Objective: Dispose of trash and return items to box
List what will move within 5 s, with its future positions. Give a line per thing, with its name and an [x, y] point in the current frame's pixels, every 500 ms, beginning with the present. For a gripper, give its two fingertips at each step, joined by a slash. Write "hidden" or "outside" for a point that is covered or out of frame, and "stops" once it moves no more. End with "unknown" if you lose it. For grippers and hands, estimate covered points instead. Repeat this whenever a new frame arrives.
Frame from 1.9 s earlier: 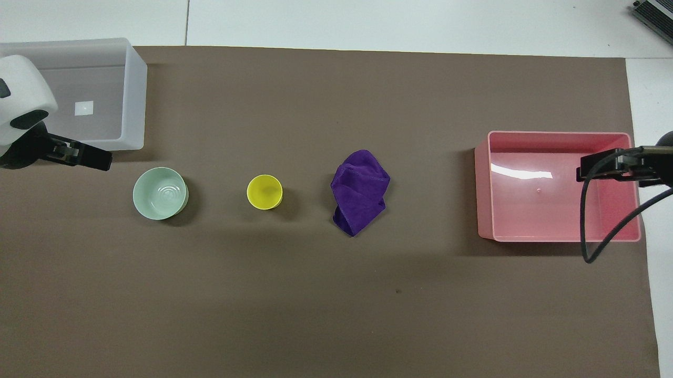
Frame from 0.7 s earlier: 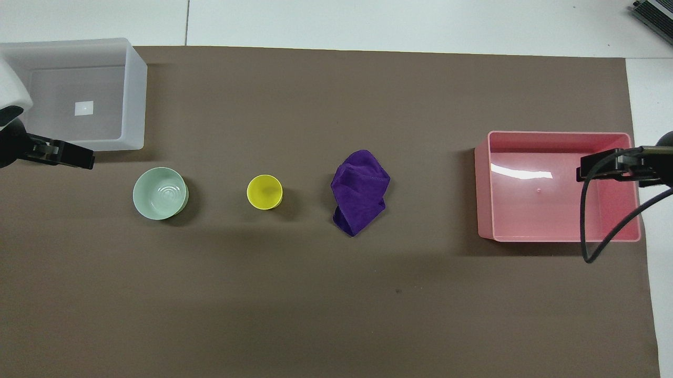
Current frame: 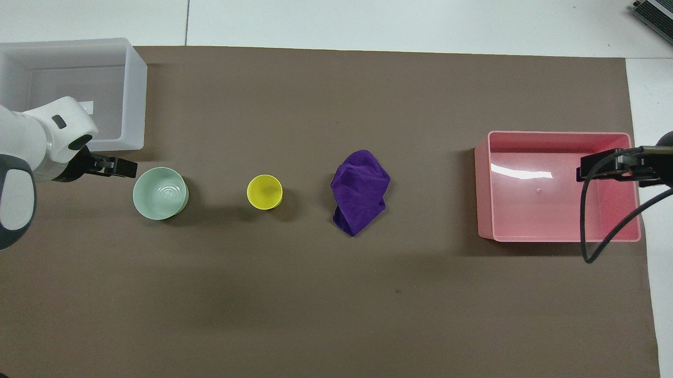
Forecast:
pale green bowl: [161, 193] [161, 193] [161, 193] [161, 193] [163, 175] [140, 149] [105, 109] [83, 88] [79, 85] [85, 91] [85, 94]
purple cloth: [360, 192] [360, 192] [360, 192] [360, 192] [360, 192] [360, 192] [360, 192] [360, 192] [360, 191] [366, 190] [396, 180]
robot's left gripper: [130, 170]/[85, 165] [151, 180]/[110, 178] [161, 182]/[124, 180] [159, 183]/[140, 183] [145, 175]/[143, 175] [119, 149]/[117, 149] [82, 112]/[80, 112] [60, 86]/[59, 87] [58, 90]/[56, 90] [66, 96]/[65, 96] [68, 100]/[64, 101]
robot's right gripper: [641, 179]/[581, 174] [638, 183]/[579, 178] [625, 179]/[569, 174] [562, 168]/[509, 164] [462, 160]/[417, 158] [407, 174]/[366, 173] [377, 182]/[340, 183] [375, 187]/[340, 190] [368, 190]/[354, 191] [370, 189]/[364, 189] [401, 177]/[394, 177]

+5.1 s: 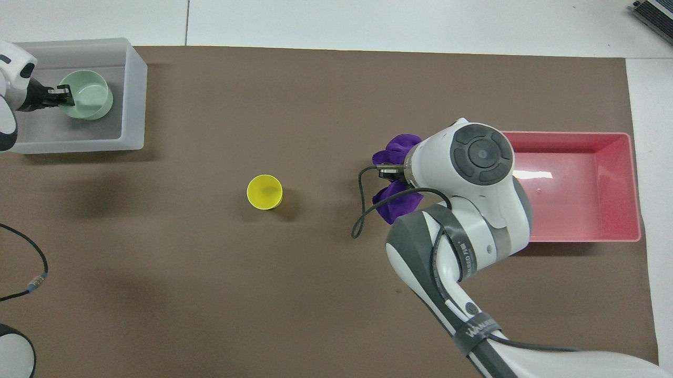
yellow cup: [265, 192] [265, 192] [265, 192] [265, 192] [265, 192] [265, 192] [265, 192] [254, 174] [176, 121] [83, 90] [56, 88]
purple cloth: [401, 178] [458, 168] [525, 160] [568, 161] [565, 171] [552, 185] [544, 191] stops
robot's left gripper: [69, 99]/[62, 101] [70, 80]/[31, 86] [120, 109]/[77, 109] [189, 147]/[147, 143] [242, 166]/[202, 161] [257, 183]/[219, 178] [262, 189]/[245, 187] [245, 176]/[243, 175] [164, 121]/[162, 121] [66, 92]/[64, 92] [41, 91]/[39, 91]
robot's right gripper: [408, 176]/[400, 175] [461, 166]/[453, 165] [531, 157]/[523, 156] [580, 157]/[572, 157] [572, 172]/[565, 172] [559, 185]/[553, 185] [560, 187]/[543, 187] [581, 174]/[542, 174] [579, 168]/[536, 167] [557, 166]/[512, 161] [568, 160]/[518, 155]

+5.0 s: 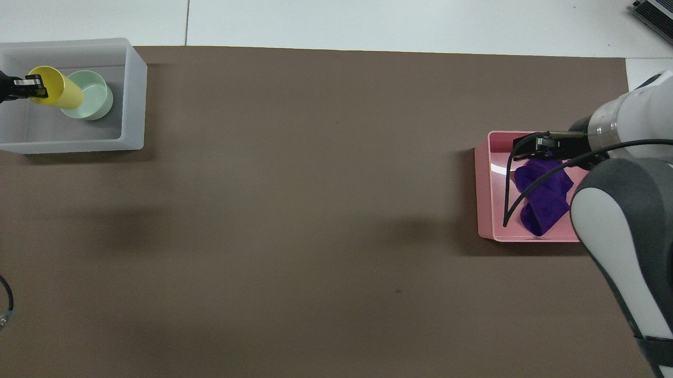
yellow cup: [56, 88] [77, 94] stops
robot's left gripper: [41, 91]/[39, 91] [64, 96]/[62, 96] [66, 98]/[64, 98] [69, 93]/[52, 98] [72, 88]/[28, 89] [97, 137]/[49, 132] [93, 149]/[38, 142] [77, 150]/[17, 141] [73, 156]/[12, 147] [71, 175]/[11, 166] [71, 179]/[12, 171]
robot's right gripper: [568, 160]/[518, 155] [599, 168]/[544, 162] [642, 185]/[584, 178] [642, 184]/[583, 178] [649, 183]/[591, 178] stops

